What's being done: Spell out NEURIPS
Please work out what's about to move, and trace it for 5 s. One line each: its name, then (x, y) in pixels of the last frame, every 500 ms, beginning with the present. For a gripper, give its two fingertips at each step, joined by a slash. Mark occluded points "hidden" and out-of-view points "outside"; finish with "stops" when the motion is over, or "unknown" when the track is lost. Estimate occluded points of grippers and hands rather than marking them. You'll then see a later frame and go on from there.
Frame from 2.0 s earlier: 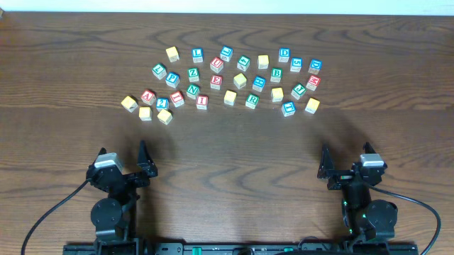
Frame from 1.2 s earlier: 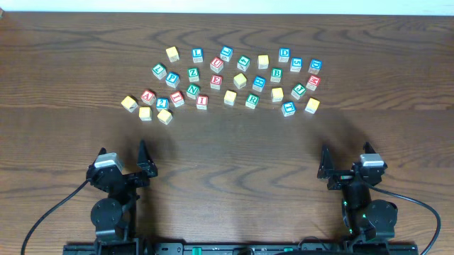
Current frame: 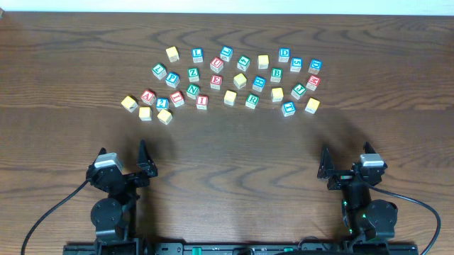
robot's left gripper: (106, 149)/(142, 142) (106, 149)/(142, 142) (106, 149)/(142, 142) (101, 150)/(138, 142) (101, 150)/(138, 142) (100, 150)/(138, 142) (102, 151)/(139, 143) (95, 139)/(134, 131) (95, 111)/(136, 106) (98, 71)/(139, 68) (134, 49)/(169, 49)
robot's right gripper: (325, 146)/(363, 143) (325, 145)/(363, 143) (325, 146)/(363, 143) (327, 145)/(365, 144) (326, 145)/(365, 144) (324, 146)/(362, 143) (323, 146)/(361, 142) (325, 142)/(365, 136) (321, 115)/(361, 107) (313, 76)/(350, 68) (302, 59)/(334, 56)

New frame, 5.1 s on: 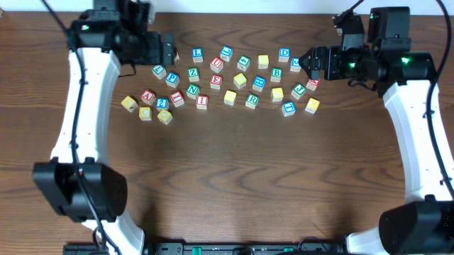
green N block: (193, 91) (193, 91) (193, 91) (193, 91) (193, 91) (193, 91) (193, 91) (191, 86) (184, 85) (194, 112) (201, 125)
robot's left gripper: (141, 51)/(175, 52) (157, 66)/(184, 66) (177, 81)/(196, 84) (183, 80)/(200, 83) (185, 81)/(200, 84) (187, 86)/(200, 88) (192, 89)/(200, 91) (189, 78)/(197, 79) (177, 83)/(187, 82) (187, 114)/(196, 114) (199, 124)/(207, 124)

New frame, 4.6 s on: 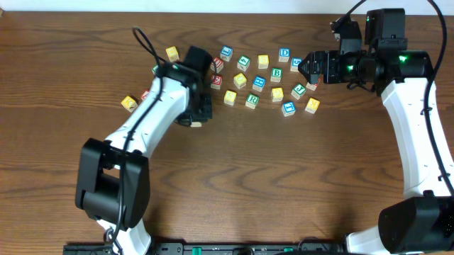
green N block: (196, 120) (202, 127) (203, 130) (203, 130) (203, 130) (203, 130) (202, 131) (202, 131) (202, 131) (202, 130) (204, 127)
robot's left gripper: (193, 117)/(202, 117) (200, 124)/(208, 124) (199, 127)/(207, 128) (200, 126)/(208, 127) (200, 127)/(209, 128) (200, 126)/(210, 127) (198, 125)/(207, 126) (197, 121)/(209, 122) (198, 122)/(210, 124) (198, 125)/(210, 127) (200, 127)/(208, 129)

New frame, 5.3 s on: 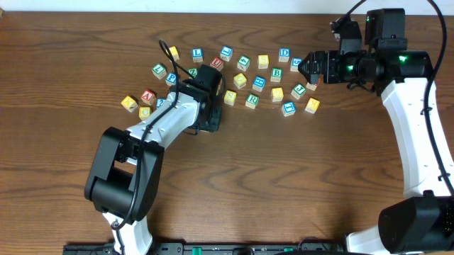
robot's left gripper: (202, 122)/(210, 123) (202, 120)/(210, 121) (200, 119)/(209, 121) (199, 119)/(210, 121) (196, 120)/(210, 122) (195, 85)/(213, 88) (168, 62)/(186, 64) (173, 72)/(191, 74) (177, 71)/(194, 73) (182, 80)/(199, 82) (184, 78)/(201, 80)

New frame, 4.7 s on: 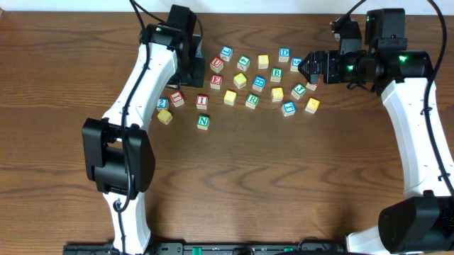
red E block: (216, 82) (216, 82) (216, 82) (216, 82) (216, 82) (216, 82) (216, 82) (216, 82) (215, 82) (210, 83) (198, 79)
robot's left gripper: (184, 79)/(200, 81) (184, 78)/(201, 80) (184, 78)/(201, 79) (189, 78)/(205, 79) (192, 69)/(209, 70) (201, 75)/(221, 77) (207, 77)/(225, 80) (205, 75)/(223, 79) (209, 77)/(218, 79) (208, 77)/(215, 79) (193, 72)/(203, 73)

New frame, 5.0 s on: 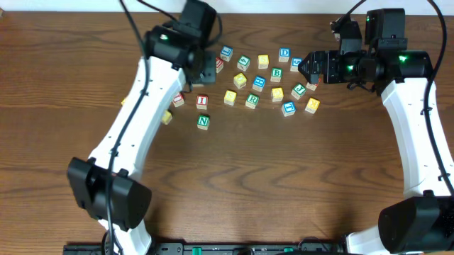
red E block: (198, 79) (208, 100) (217, 122) hidden hidden hidden hidden (215, 121) stops
robot's left gripper: (193, 72)/(203, 73) (212, 116)/(221, 117) (213, 123)/(222, 124) (215, 121)/(224, 122) (216, 121)/(224, 122) (212, 118)/(220, 119) (211, 116)/(222, 118) (210, 116)/(223, 117) (208, 101)/(224, 103) (186, 77)/(207, 79) (172, 63)/(195, 64)

